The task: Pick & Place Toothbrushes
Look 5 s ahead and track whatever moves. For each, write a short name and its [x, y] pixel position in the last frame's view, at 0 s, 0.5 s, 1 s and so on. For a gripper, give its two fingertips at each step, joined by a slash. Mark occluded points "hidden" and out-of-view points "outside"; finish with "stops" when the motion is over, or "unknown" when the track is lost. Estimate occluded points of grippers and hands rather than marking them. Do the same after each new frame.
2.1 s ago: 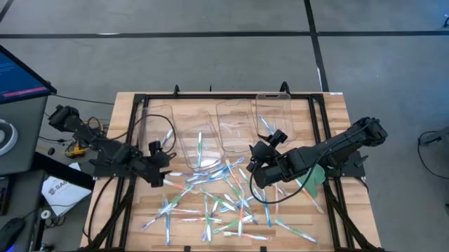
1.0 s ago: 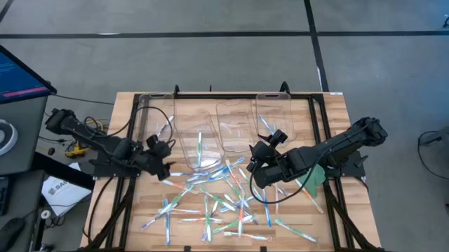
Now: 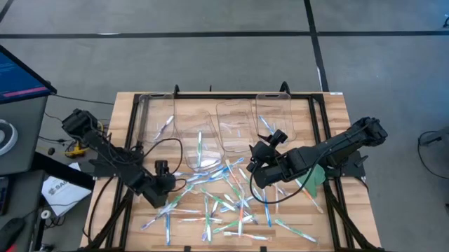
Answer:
orange and white toothbrush: [180, 187] [179, 187] [177, 188] [174, 188] [172, 187] [173, 181] [175, 176] [186, 172] [190, 172] [191, 175] [193, 177]
robot's left gripper: [172, 176]/[171, 189] [168, 179]/[167, 191] [166, 182]/[165, 190] [161, 186]/[161, 186] [157, 177]/[157, 177] [168, 158]/[168, 159] [191, 170]/[191, 170] [202, 169]/[202, 169] [205, 171]/[205, 171] stops
robot's right gripper: [250, 145]/[258, 135] [250, 145]/[258, 135] [250, 145]/[258, 135] [250, 145]/[257, 135] [249, 145]/[257, 136] [243, 148]/[250, 138] [222, 180]/[222, 166] [211, 182]/[210, 167] [198, 188]/[196, 173] [198, 179]/[198, 165] [198, 171]/[198, 169]

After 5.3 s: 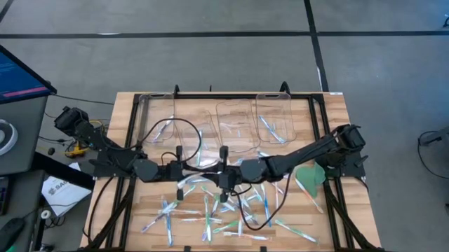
clear plastic container: [200, 140] [200, 140] [200, 140] [200, 140] [200, 140] [200, 140] [200, 140] [200, 140] [200, 140] [199, 136] [199, 125]
orange and white toothbrush: [194, 178] [218, 176] [237, 165] [234, 124] [231, 123] [237, 127] [239, 129] [239, 129] [239, 129] [239, 128] [239, 124]
green and white toothbrush: [199, 148] [199, 148] [199, 148] [199, 148] [199, 148] [199, 148] [199, 148] [199, 148] [199, 148] [199, 144] [199, 134]
robot's left gripper: [205, 172]/[205, 172] [205, 172]/[205, 177] [205, 169]/[205, 179] [204, 173]/[203, 183] [201, 177]/[201, 186] [202, 181]/[201, 189] [204, 183]/[203, 186] [203, 186]/[203, 186] [201, 176]/[201, 176] [201, 163]/[201, 163] [201, 151]/[201, 151]
robot's right gripper: [199, 173]/[199, 172] [210, 176]/[210, 175] [241, 160]/[241, 159] [243, 130]/[244, 129] [237, 130]/[238, 129] [231, 134]/[237, 126] [244, 170]/[246, 162] [248, 168]/[248, 168] [242, 168]/[242, 167] [239, 159]/[239, 159] [238, 147]/[238, 147]

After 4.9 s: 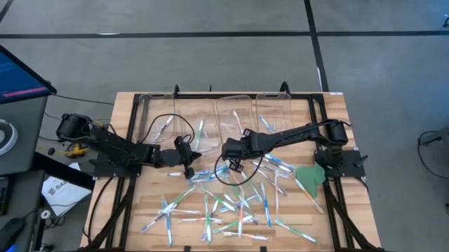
clear plastic container: [199, 127] [199, 117] stops
green and white toothbrush: [199, 136] [199, 126] stops
robot's left gripper: [201, 154]/[201, 154] [198, 142]/[198, 142] [196, 139]/[196, 139] [199, 145]/[199, 145] [198, 155]/[198, 155] [198, 155]/[198, 155] [198, 155]/[198, 155] [198, 157]/[198, 157] [198, 160]/[199, 160] [198, 160]/[199, 165] [197, 160]/[197, 167]
robot's right gripper: [238, 149]/[238, 149] [236, 140]/[236, 140] [233, 139]/[233, 139] [247, 156]/[247, 156] [274, 153]/[274, 153] [274, 143]/[274, 143] [273, 133]/[273, 133] [265, 139]/[265, 139] [268, 155]/[268, 155] [272, 164]/[274, 159] [289, 157]/[291, 152]

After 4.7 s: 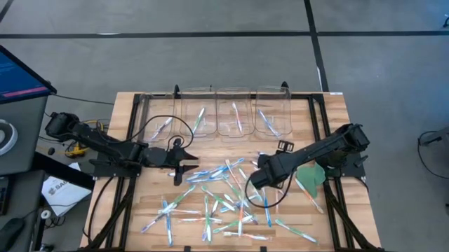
blue and white toothbrush: [276, 160] [276, 160] [276, 160] [276, 160] [276, 160] [272, 157] [269, 145] [269, 129] [270, 115] [269, 118] [269, 120]
robot's right gripper: [280, 163]/[282, 157] [288, 157]/[291, 153] [280, 165]/[283, 160] [273, 162]/[275, 158] [273, 160]/[275, 156] [268, 159]/[268, 158] [262, 139]/[262, 139] [272, 109]/[272, 109] [272, 107]/[272, 107] [273, 108]/[273, 108] [268, 108]/[275, 103]

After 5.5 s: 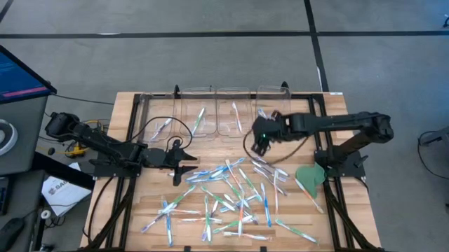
purple and white toothbrush: [271, 165] [271, 165] [271, 165] [271, 165] [270, 166] [268, 165] [267, 165] [244, 168] [221, 172] [211, 170] [208, 168]
robot's left gripper: [197, 160]/[198, 167] [197, 163]/[197, 170] [198, 162]/[198, 169] [198, 162]/[198, 169] [195, 161]/[196, 168] [196, 161]/[196, 168] [196, 155]/[197, 162] [199, 158]/[199, 166] [205, 164]/[204, 172] [209, 165]/[208, 176] [212, 161]/[211, 175]
robot's right gripper: [255, 137]/[260, 130] [266, 162]/[269, 155] [266, 162]/[269, 156] [262, 165]/[267, 157] [258, 164]/[262, 157] [257, 160]/[257, 160] [256, 159]/[256, 159] [228, 168]/[228, 168] [215, 178]/[215, 178] [207, 174]/[207, 174] [205, 170]/[205, 170]

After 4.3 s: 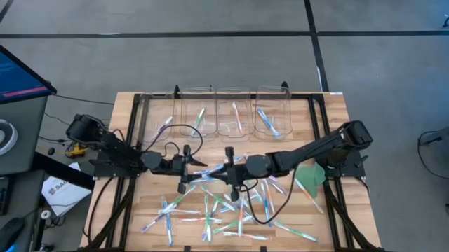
purple and white toothbrush: [213, 171] [209, 169] [207, 167] [206, 167] [206, 167] [204, 165] [192, 155] [171, 130] [150, 109] [146, 114] [148, 115]
robot's left gripper: [208, 166]/[207, 175] [211, 162]/[210, 176] [212, 162]/[211, 175] [214, 161]/[213, 174] [214, 165]/[213, 170] [214, 167]/[214, 168] [200, 158]/[200, 159] [173, 125]/[174, 126] [154, 111]/[154, 112] [151, 107]/[152, 108] [153, 109]/[155, 110]
robot's right gripper: [208, 175]/[208, 175] [205, 171]/[205, 171] [204, 169]/[204, 169] [204, 168]/[204, 168] [204, 169]/[204, 169] [206, 173]/[205, 165] [218, 178]/[218, 163] [222, 181]/[222, 166] [222, 177]/[223, 162] stops

